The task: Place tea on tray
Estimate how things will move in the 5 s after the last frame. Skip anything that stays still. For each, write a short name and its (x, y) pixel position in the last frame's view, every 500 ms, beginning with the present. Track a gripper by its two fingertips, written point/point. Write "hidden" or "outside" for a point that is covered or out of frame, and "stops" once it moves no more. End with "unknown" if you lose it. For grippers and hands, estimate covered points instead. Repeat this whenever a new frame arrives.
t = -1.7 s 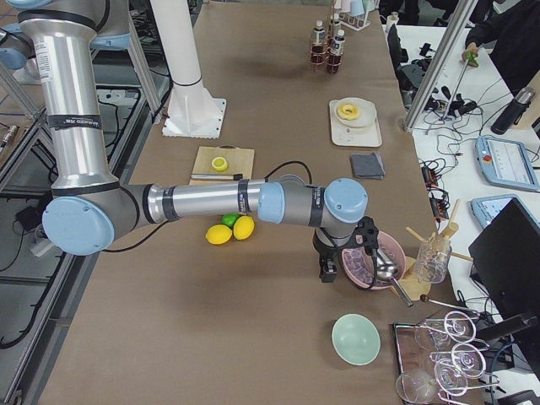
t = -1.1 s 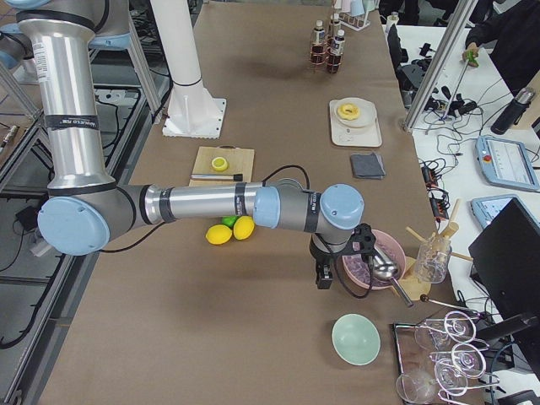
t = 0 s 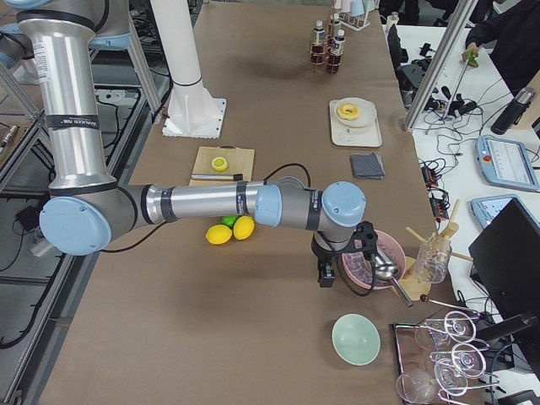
robot's left gripper: outside outside outside outside outside outside outside/(311, 7) (315, 12)/(308, 19) (313, 14)/(309, 20) (316, 20)/(313, 27) (317, 25)/(314, 32)

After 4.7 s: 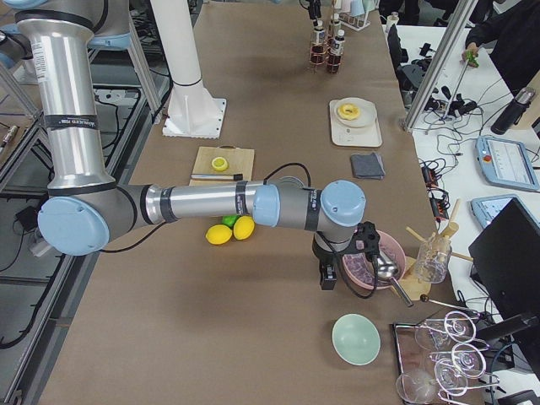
dark tea bottle with white cap: (317, 44) (317, 42) (317, 40) (319, 32) (322, 19) (316, 20) (307, 27) (299, 34) (296, 57) (294, 75) (292, 90)
robot's left gripper: (317, 22)/(313, 30) (317, 28)/(315, 32) (316, 28)/(315, 30) (319, 20)/(318, 22) (324, 1)/(322, 4) outside (304, 2)/(302, 4) (301, 13)/(300, 16) (299, 37)/(298, 41) (291, 64)/(291, 68) (289, 82)/(288, 86)

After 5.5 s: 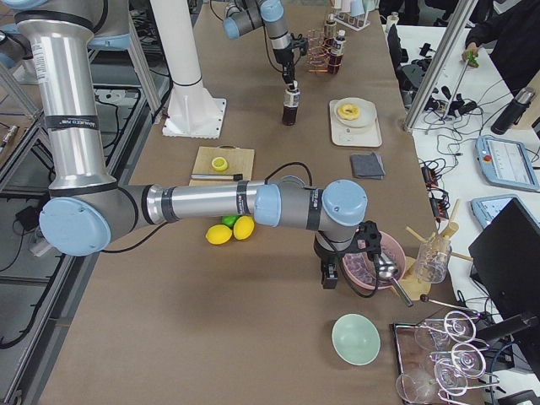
robot's left gripper: (290, 87)/(288, 92) (291, 80)/(288, 90) (298, 60)/(294, 70) (304, 49)/(301, 58) (311, 40)/(308, 49) (311, 16)/(308, 27) outside/(302, 3) outside outside stops
robot's right gripper: (322, 250)/(325, 281) (323, 250)/(325, 281) (322, 250)/(325, 282) (321, 251)/(324, 283) (331, 235)/(332, 266) (335, 184)/(337, 211) (329, 137)/(329, 159) (322, 94)/(321, 112) (305, 76)/(303, 91) (292, 74)/(291, 87) (291, 77)/(291, 89)

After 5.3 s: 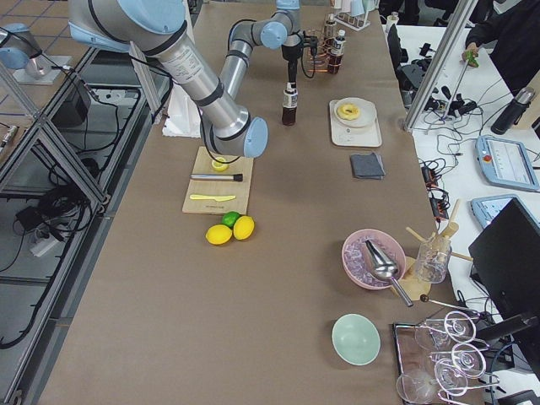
dark tea bottle with white cap: (290, 105) (290, 105) (290, 105) (292, 102) (295, 100) (301, 98) (322, 99) (337, 107) (352, 116) (356, 119) (357, 121)
robot's right gripper: (294, 75)/(293, 88) (295, 76)/(294, 87) (295, 80)/(294, 91) (294, 86)/(294, 90) (294, 83)/(294, 87) (306, 78)/(306, 82) (333, 78)/(332, 82) (358, 86)/(358, 91) (364, 95)/(364, 100) (368, 100)/(368, 104) (367, 101)/(367, 105)

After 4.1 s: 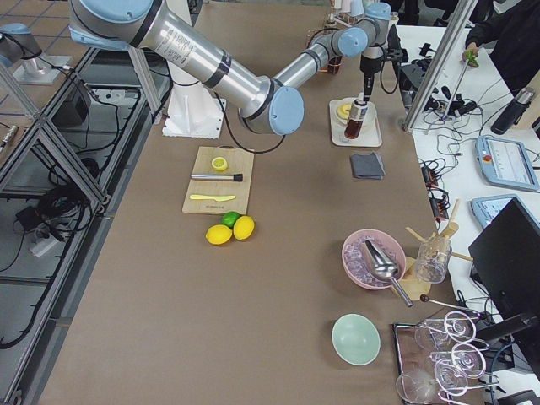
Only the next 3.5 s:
robot's right gripper: (366, 97)/(365, 102) (368, 100)/(368, 105) (366, 101)/(366, 106) (366, 103)/(366, 107) (367, 97)/(367, 109) (364, 83)/(364, 98) (334, 101)/(334, 115) (325, 172)/(332, 187)

